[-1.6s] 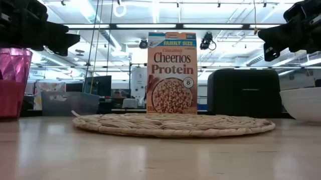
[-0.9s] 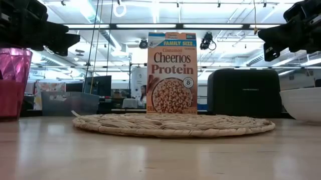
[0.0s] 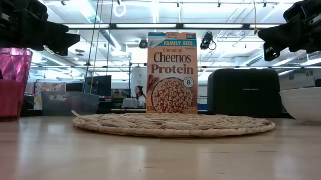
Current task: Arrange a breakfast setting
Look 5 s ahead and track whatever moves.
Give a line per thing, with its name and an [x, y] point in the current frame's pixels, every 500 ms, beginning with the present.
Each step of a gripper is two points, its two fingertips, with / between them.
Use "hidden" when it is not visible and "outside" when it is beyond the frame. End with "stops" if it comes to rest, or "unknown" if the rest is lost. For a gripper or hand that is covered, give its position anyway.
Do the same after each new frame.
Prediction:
robot's left gripper: [81, 39]/[69, 30] [81, 39]/[69, 30] [81, 39]/[69, 30] [81, 22]/[68, 8] outside outside outside outside outside outside outside
robot's right gripper: [257, 34]/[256, 35] [257, 34]/[256, 35] [257, 34]/[256, 35] [257, 34]/[256, 35] [257, 34]/[256, 35] [257, 34]/[256, 35] [257, 34]/[256, 34] [257, 33]/[256, 34] [257, 33]/[256, 34] [257, 33]/[256, 34] [253, 26]/[252, 27]

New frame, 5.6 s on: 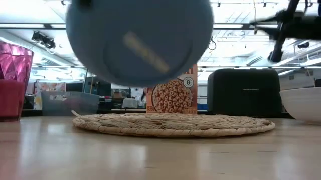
blue plate: [140, 33] [138, 83] [132, 101] [128, 107] stops
white bowl: [315, 105] [315, 105] [315, 105] [315, 105] [314, 105] [275, 82] [215, 69] [182, 90] [179, 98] stops
robot's left gripper: [88, 13]/[87, 13] [86, 90]/[85, 90] [76, 103]/[71, 103] [72, 50]/[51, 46] outside outside outside outside outside outside outside
robot's right gripper: [247, 23]/[247, 24] [259, 25]/[259, 26] [300, 58]/[305, 62] [300, 76]/[308, 75] [305, 100]/[314, 99] [302, 85]/[302, 85] [225, 65]/[224, 65] [201, 99]/[201, 99] [204, 100]/[199, 98] [200, 66]/[193, 65] [197, 89]/[189, 88]

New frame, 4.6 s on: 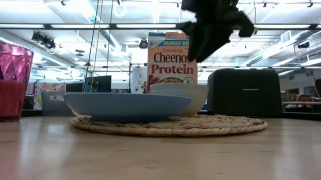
white bowl: [179, 99] [179, 99] [178, 93] [184, 97] stops
robot's right gripper: [195, 65]/[189, 64] [196, 94]/[190, 93] [194, 91]/[193, 91] [200, 92]/[197, 92] [201, 52]/[195, 55] [197, 74]/[192, 75] [201, 94]/[197, 94] [199, 94]/[198, 93] [206, 63]/[200, 66] outside outside

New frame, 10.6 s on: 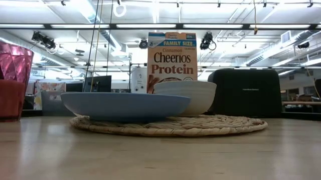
metal spoon: hidden hidden hidden [232, 3] [245, 51] [244, 94] [232, 110] [233, 114] [233, 114] [236, 115] [238, 116]
robot's right gripper: outside outside outside outside [302, 38]/[303, 38] [242, 93]/[243, 93] [235, 115]/[237, 117] [238, 103]/[251, 112] [236, 100]/[246, 104] [225, 119]/[234, 121] [230, 116]/[236, 117]

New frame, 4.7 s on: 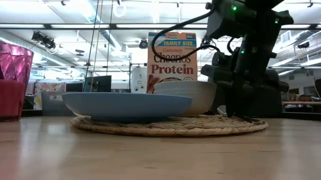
Cheerios cereal box: [172, 74] [172, 74] [172, 74] [171, 74] [170, 74] [160, 72] [159, 72] [152, 70] [150, 62] [154, 36] [173, 12]
robot's left gripper: outside outside outside outside outside outside outside outside [103, 38]/[112, 32] [120, 19]/[123, 12] outside
robot's right gripper: [229, 117]/[236, 118] [230, 112]/[238, 113] [211, 30]/[217, 34] [200, 27]/[205, 31] [193, 45]/[193, 54] [182, 48]/[181, 53] [177, 49]/[174, 56] [167, 49]/[165, 55] [161, 45]/[161, 49] [172, 3]/[170, 8] outside

